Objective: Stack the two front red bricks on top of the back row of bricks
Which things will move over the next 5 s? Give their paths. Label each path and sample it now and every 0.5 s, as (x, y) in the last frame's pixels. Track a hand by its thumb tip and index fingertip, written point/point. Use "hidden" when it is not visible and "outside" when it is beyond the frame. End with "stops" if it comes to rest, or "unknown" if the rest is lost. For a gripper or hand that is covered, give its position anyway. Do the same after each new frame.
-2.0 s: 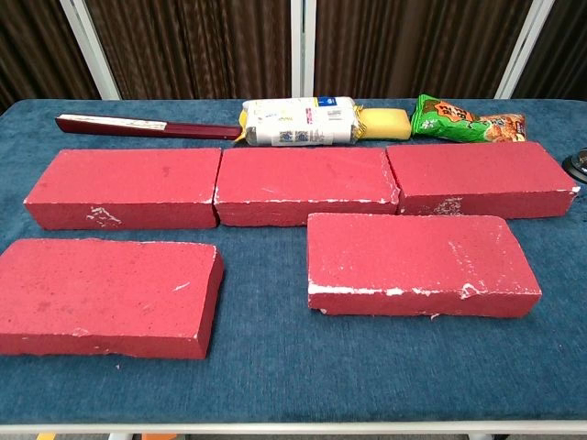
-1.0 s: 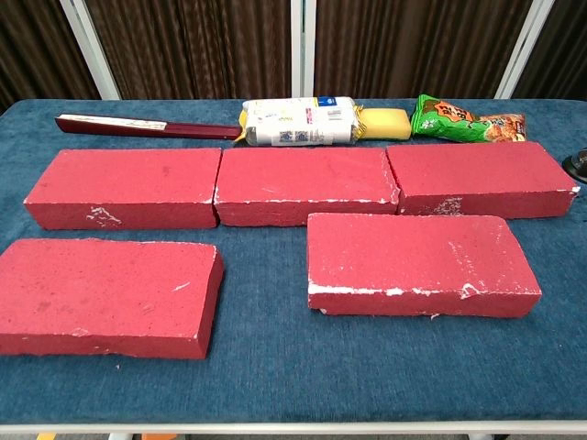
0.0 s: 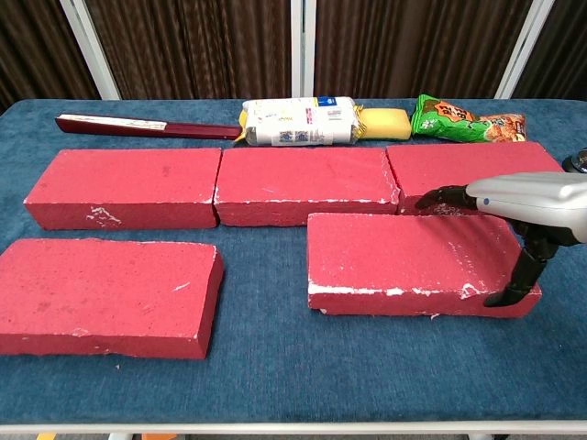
red brick with white chipped edge: (419, 265) (419, 265) (420, 267) (420, 270) (417, 269) (416, 269) (418, 231) (388, 154) (374, 130) (379, 159) (376, 162)
right robot hand: (485, 303)/(416, 206) (462, 306)/(396, 214) (463, 316)/(395, 215) (462, 316)/(395, 217) (449, 316)/(388, 216) (441, 314)/(383, 217) (446, 280)/(386, 175) (420, 194)/(356, 95) (399, 159)/(348, 82) (400, 188)/(353, 117) (396, 189)/(351, 120)

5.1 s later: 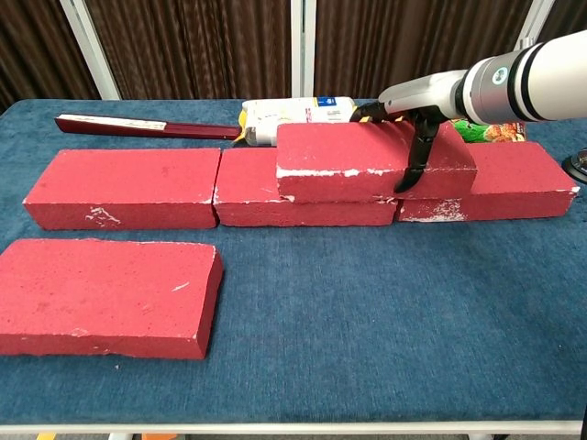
red brick with white chipped edge: (375, 162) (370, 159) (365, 159) stops
left robot hand: outside outside outside outside outside outside outside outside (3, 332)/(73, 192) (39, 353)/(127, 222) (61, 351)/(140, 231)
right robot hand: (395, 190)/(350, 121) (390, 186)/(347, 117) (386, 187)/(342, 119) (386, 189)/(340, 120) (387, 192)/(339, 120) (387, 184)/(339, 111) (398, 166)/(350, 83) outside outside outside outside

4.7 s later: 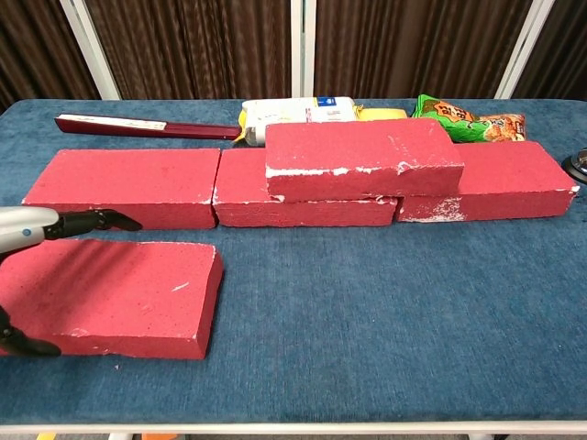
red brick with small white scratch: (97, 298) (97, 298) (98, 297) (98, 296) (95, 289) (83, 248) (85, 192) (131, 176) (143, 173) (149, 170) (151, 164)
left robot hand: (59, 352)/(140, 227) (62, 350)/(140, 234) (66, 349)/(141, 237) (67, 349)/(141, 237) (67, 342)/(138, 231) (52, 302)/(119, 188) (57, 240)/(117, 137) (120, 212)/(171, 131) (133, 207)/(176, 130) (141, 202)/(179, 127) (142, 197)/(181, 122)

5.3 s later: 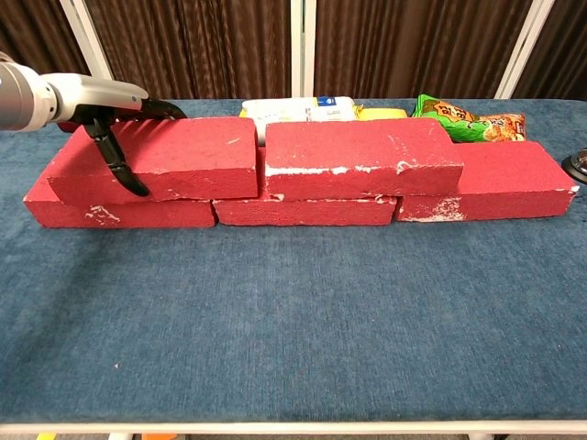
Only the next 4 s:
red brick with small white scratch: (156, 160) (166, 162) (170, 160) stops
left robot hand: (147, 193)/(187, 119) (154, 194)/(196, 120) (159, 192)/(200, 119) (162, 194)/(202, 122) (163, 194)/(205, 121) (161, 193)/(206, 120) (158, 189)/(204, 116) (145, 174)/(193, 98) outside

